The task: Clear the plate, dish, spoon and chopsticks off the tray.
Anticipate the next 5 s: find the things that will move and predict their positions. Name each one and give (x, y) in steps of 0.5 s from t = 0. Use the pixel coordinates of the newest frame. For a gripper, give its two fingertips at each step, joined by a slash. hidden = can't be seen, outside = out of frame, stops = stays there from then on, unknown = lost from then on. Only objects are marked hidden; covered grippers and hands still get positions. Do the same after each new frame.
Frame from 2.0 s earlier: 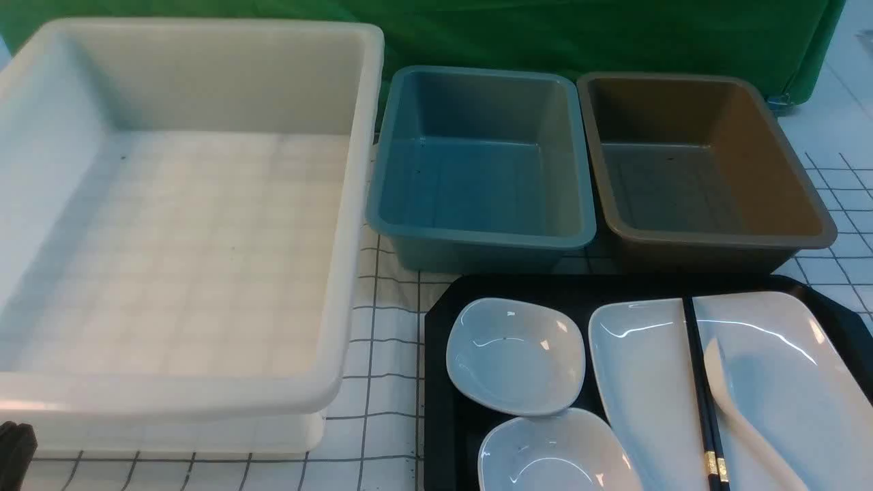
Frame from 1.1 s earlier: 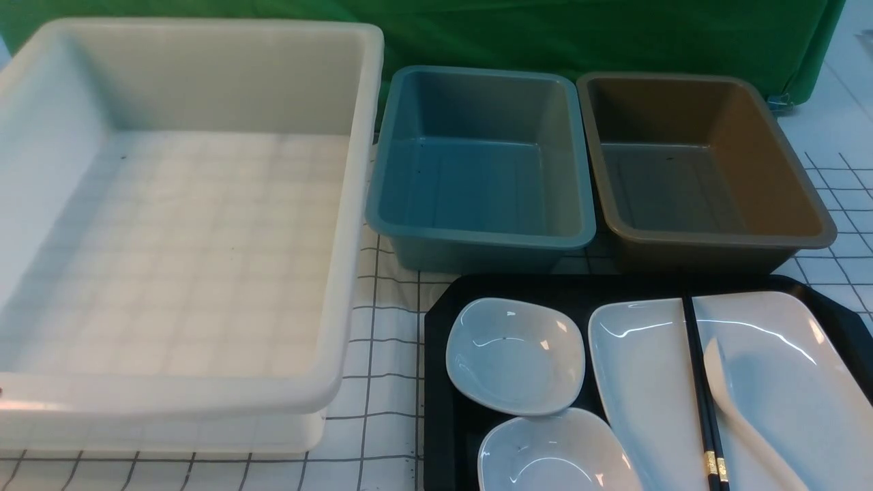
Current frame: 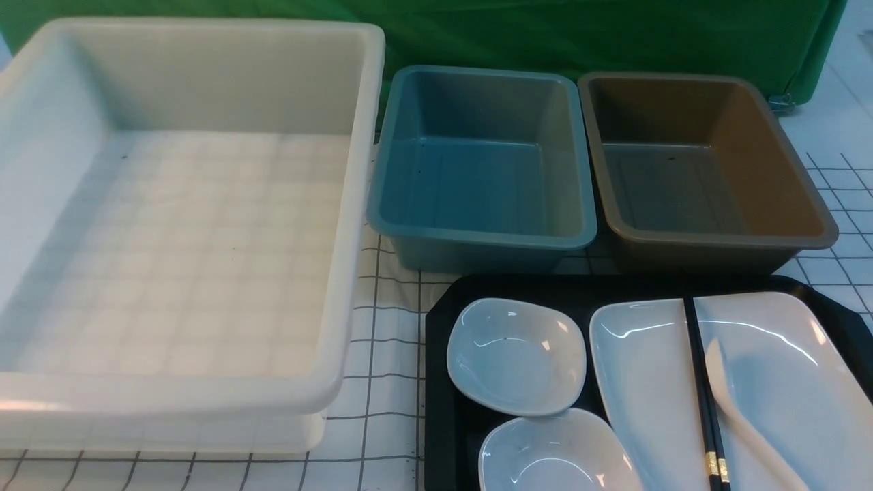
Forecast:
white spoon: (750, 423) (750, 423) (750, 423) (750, 423) (729, 365) (611, 141) (473, 174) (432, 188) stops
pair of black chopsticks: (704, 398) (704, 398) (704, 398) (704, 398) (704, 398) (704, 398) (704, 398) (704, 398) (704, 398) (705, 400) (732, 352)
robot's left gripper: outside (173, 241)/(174, 241) (397, 395)/(397, 395) (506, 394)/(506, 394) (521, 365)/(521, 365) (374, 206)/(375, 206) (334, 205)/(336, 206) (377, 240)/(378, 241) (502, 426)/(503, 427) (506, 418)/(507, 419) (522, 393)/(523, 394)
robot's right gripper: outside outside (795, 446)/(818, 436) (752, 466)/(796, 447) (783, 441)/(790, 439) (580, 138)/(585, 138) (492, 127)/(522, 130) (655, 175)/(661, 174) (709, 391)/(757, 387) (690, 426)/(718, 422) (741, 449)/(756, 445)

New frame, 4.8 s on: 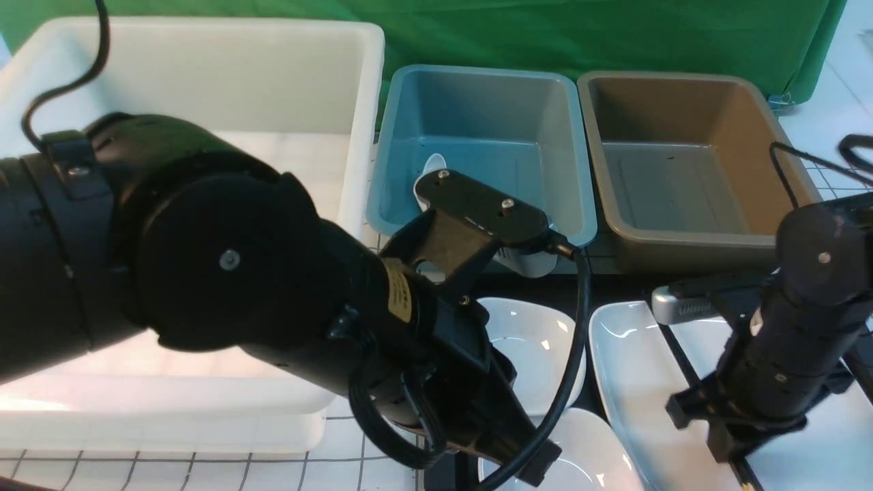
pair of black chopsticks: (707, 404) (771, 276) (731, 189) (688, 157) (660, 188) (660, 188) (660, 188) (660, 188) (660, 188) hidden hidden
small white dish: (559, 466) (559, 466) (559, 466) (559, 466) (559, 466) (559, 466) (560, 460) (564, 430) (551, 315) (196, 187) (201, 315)
robot's left gripper: (507, 415)/(509, 416) (577, 267)/(578, 268) (575, 124)/(576, 124) (534, 252)/(536, 252) (500, 423)/(504, 426) (491, 412)/(525, 451) (494, 439)/(526, 473) (509, 446)/(516, 453) (497, 268)/(500, 269) (133, 179)/(135, 178) (143, 314)/(152, 310)
robot's right gripper: (716, 450)/(730, 447) (767, 325)/(783, 322) (749, 95)/(762, 95) (702, 181)/(734, 182) (785, 147)/(786, 147) (869, 270)/(871, 270) outside outside (872, 244)/outside (569, 234)/(572, 228) (532, 239)/(535, 234)

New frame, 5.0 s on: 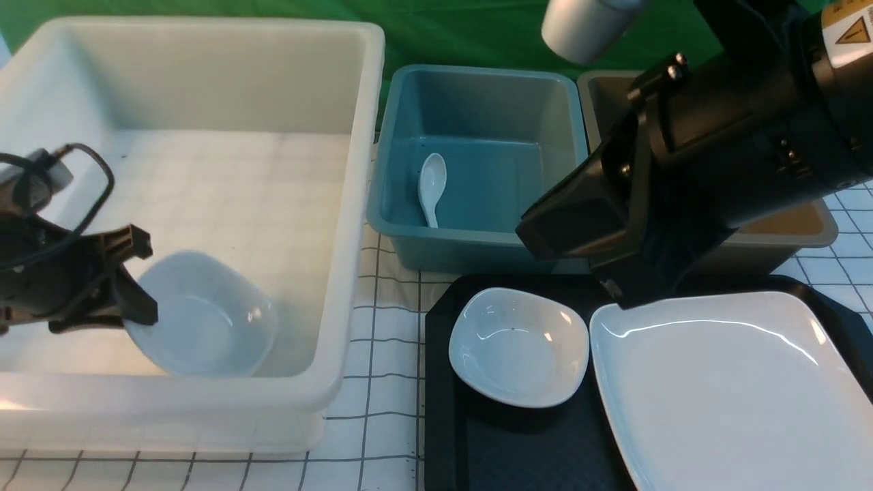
small white dish: (201, 315) (216, 338) (216, 338) hidden hidden (216, 338) (216, 338) (216, 338) (211, 338) stops
small white dish: (518, 346) (518, 346) (518, 346) (518, 346) (518, 346) (525, 271) (246, 198) (151, 241) (202, 315) (211, 331) (207, 330)
robot's left gripper: (143, 314)/(152, 310) (110, 300)/(145, 285) (500, 301)/(505, 305) (533, 374)/(566, 433) (554, 392)/(564, 412) (570, 341)/(572, 344) (223, 64)/(227, 66) (216, 257)/(219, 259) (260, 294)/(270, 301) (234, 275)/(274, 304) (270, 288)/(275, 291)
robot's right gripper: (532, 239)/(535, 234) (655, 247)/(660, 240) outside outside outside (864, 356)/(864, 356) (663, 90)/(663, 90) (433, 168)/(433, 168) (430, 151)/(432, 150) (437, 190)/(442, 187) (492, 191)/(497, 186)

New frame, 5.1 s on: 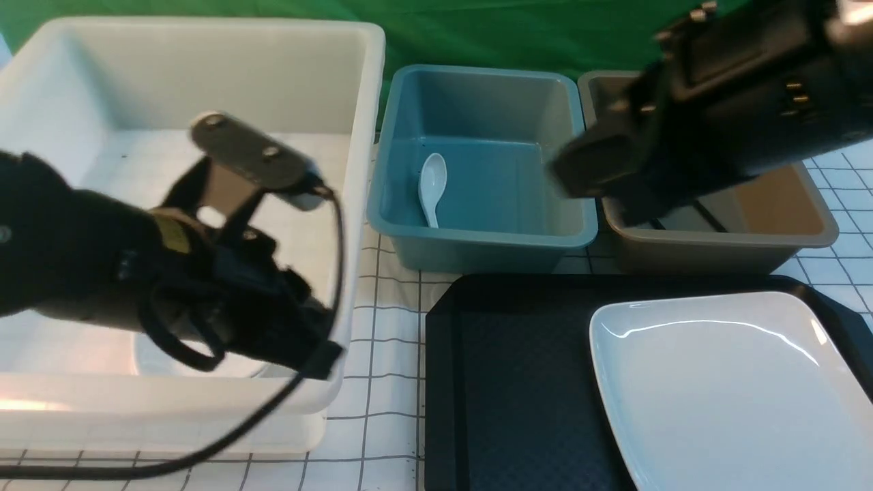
large white square plate: (741, 405) (741, 405) (741, 405) (741, 405) (746, 412) (734, 386) (629, 274) (386, 33) (186, 76) (197, 158) (214, 202)
robot's left gripper: (320, 318)/(321, 319) (596, 313)/(597, 313) (583, 314)/(622, 335) (594, 316)/(643, 338) (618, 333)/(634, 338) (646, 263)/(649, 265) (592, 120)/(596, 122) outside (9, 34)/(12, 32) (64, 163)/(68, 158) (65, 202)/(105, 165)
robot's right gripper: (567, 175)/(573, 170) outside outside (814, 395)/(820, 391) (828, 347)/(834, 343) (851, 255)/(858, 251) (865, 141)/(872, 138) (626, 111)/(627, 111) (475, 97)/(476, 96) (463, 115)/(464, 115) (464, 126)/(465, 125)

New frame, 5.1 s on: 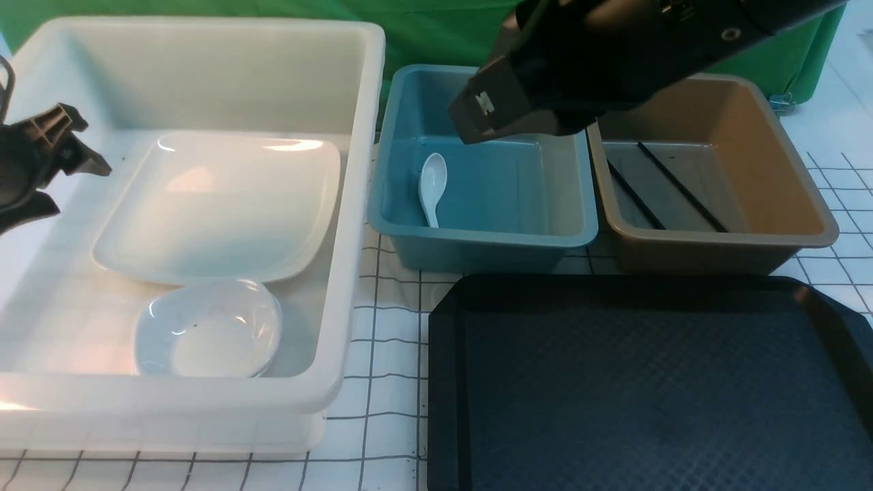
robot's left gripper: (56, 201)/(100, 164) (145, 76)/(147, 76) (242, 203)/(242, 203) (165, 418)/(166, 419) (163, 403)/(164, 404) (159, 399)/(160, 400) (49, 401)/(50, 402) (32, 435)/(34, 435) stops
robot's right gripper: (463, 123)/(464, 122) outside outside outside outside outside outside outside outside outside outside

